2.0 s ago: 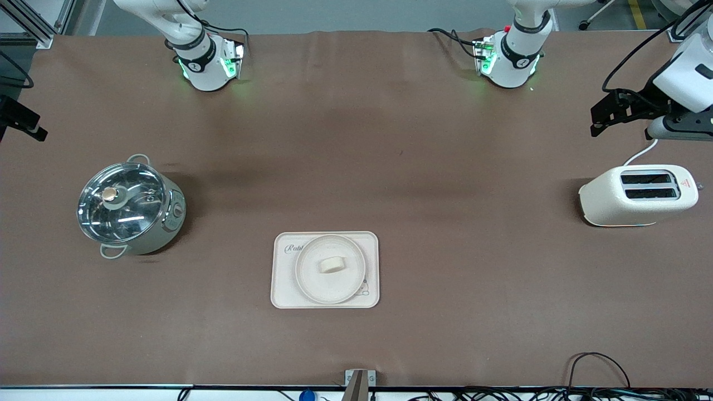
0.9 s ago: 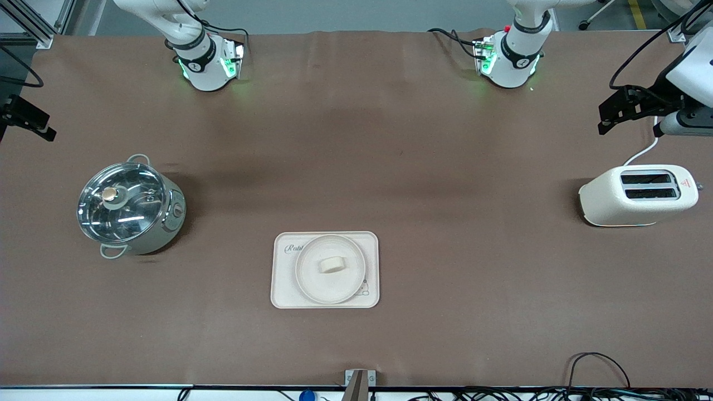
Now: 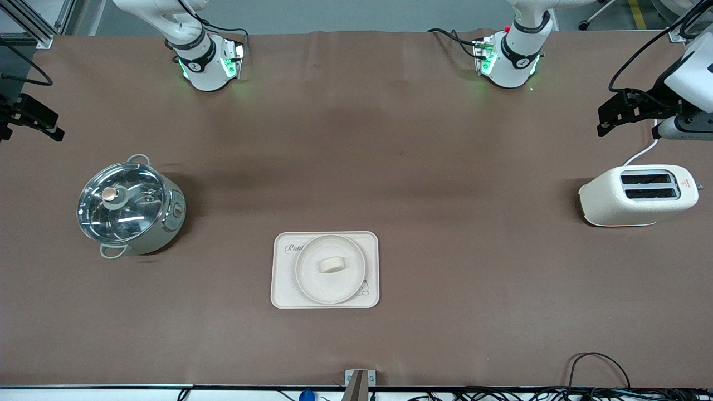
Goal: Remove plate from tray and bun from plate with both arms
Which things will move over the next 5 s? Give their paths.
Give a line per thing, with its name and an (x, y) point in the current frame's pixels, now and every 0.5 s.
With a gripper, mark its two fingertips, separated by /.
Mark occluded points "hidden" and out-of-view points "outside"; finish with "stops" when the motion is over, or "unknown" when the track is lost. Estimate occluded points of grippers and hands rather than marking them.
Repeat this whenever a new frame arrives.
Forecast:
round cream plate: (330, 268) (330, 268) (330, 268) (330, 268) (330, 268) (330, 268) (330, 268) (330, 268) (333, 267) (339, 264) (341, 260)
small pale bun: (332, 265) (332, 265) (332, 265) (332, 265) (332, 265) (332, 265) (332, 265) (332, 265) (335, 263) (341, 257) (343, 253)
robot's left gripper: (601, 133)/(651, 135) (602, 133)/(652, 135) (602, 133)/(652, 135) (601, 133)/(652, 135) (601, 133)/(652, 136) (601, 134)/(651, 136) (600, 134)/(650, 136) (598, 134)/(648, 136) (595, 134)/(644, 137) (588, 136)/(637, 140) (584, 136)/(633, 140)
robot's right gripper: (11, 135)/(60, 137) (11, 136)/(60, 137) (11, 136)/(60, 137) (43, 141)/(86, 140) (169, 195)/(205, 190) (253, 226)/(282, 223) (281, 243)/(305, 242) (297, 256)/(313, 256) (301, 260)/(312, 260) (307, 262)/(308, 262) (310, 260)/(312, 260)

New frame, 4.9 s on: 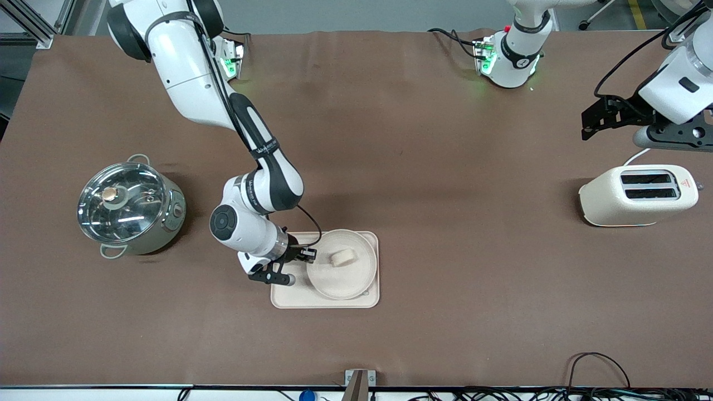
round cream plate: (342, 264) (340, 248) (338, 233) (335, 209) (333, 180) (326, 168) stops
small pale bun: (343, 257) (341, 242) (339, 227) (336, 203) (334, 174) (327, 163) (326, 160) (325, 159) (325, 159) (325, 159) hidden
robot's left gripper: (585, 136)/(634, 140) (583, 136)/(632, 140) (584, 136)/(632, 140) (581, 137)/(630, 142) (578, 140)/(626, 144) (577, 140)/(625, 145) (575, 142)/(622, 147) (560, 143)/(606, 149) (486, 155)/(529, 163) (361, 166)/(397, 167) (313, 156)/(343, 150)
robot's right gripper: (309, 260)/(311, 260) (315, 258)/(316, 258) (315, 243)/(316, 243) (304, 207)/(305, 207) (305, 182)/(306, 182) (299, 172)/(300, 171) (292, 168)/(301, 166) (278, 174)/(299, 169) (254, 187)/(275, 181) (183, 194)/(209, 185) (75, 189)/(117, 183)

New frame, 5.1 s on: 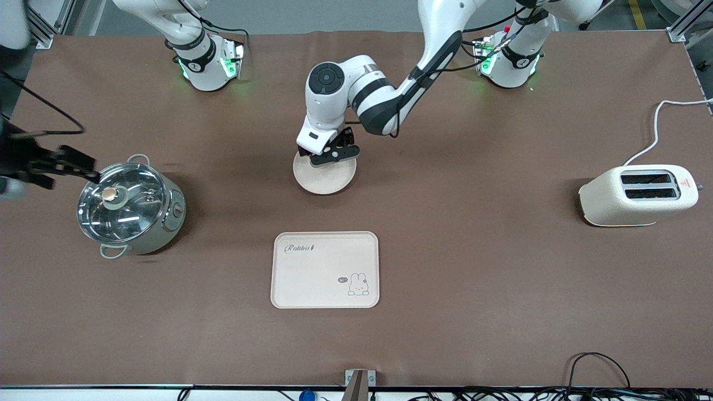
small pale bun: hidden (325, 159) (325, 159) (325, 159) (346, 174) (401, 213) (456, 251) (495, 265) (504, 269) stops
robot's left gripper: (311, 155)/(340, 148) (308, 157)/(332, 148) (313, 158)/(332, 150) (316, 158)/(329, 152) (320, 158)/(322, 157) (357, 187)/(359, 186) (458, 248)/(460, 247) (502, 265)/(504, 263) (503, 268)/(506, 266) (502, 270)/(512, 261) (509, 280)/(533, 261)
robot's right gripper: (55, 185)/(99, 180) outside/(46, 160) (20, 147)/(67, 143) (26, 142)/(73, 138) (24, 142)/(72, 138) (18, 142)/(66, 138) (22, 142)/(71, 138) (25, 143)/(74, 139) (25, 143)/(74, 138) (32, 146)/(79, 142) (42, 147)/(88, 143)

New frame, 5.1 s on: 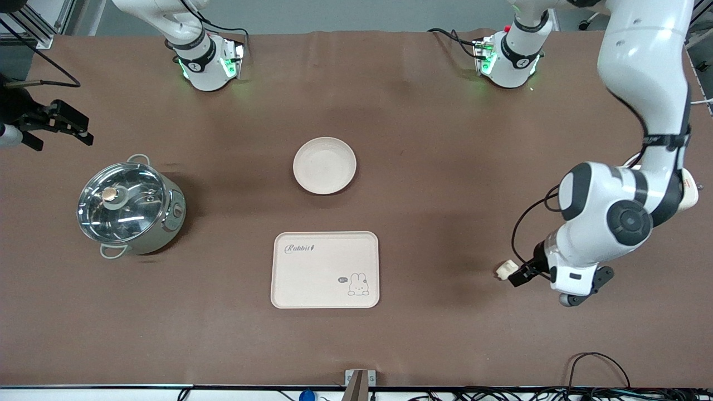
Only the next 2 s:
robot's left gripper: (513, 279)/(538, 260) (545, 257)/(580, 246) (587, 216)/(632, 209) (612, 156)/(663, 157) (603, 131)/(652, 133)

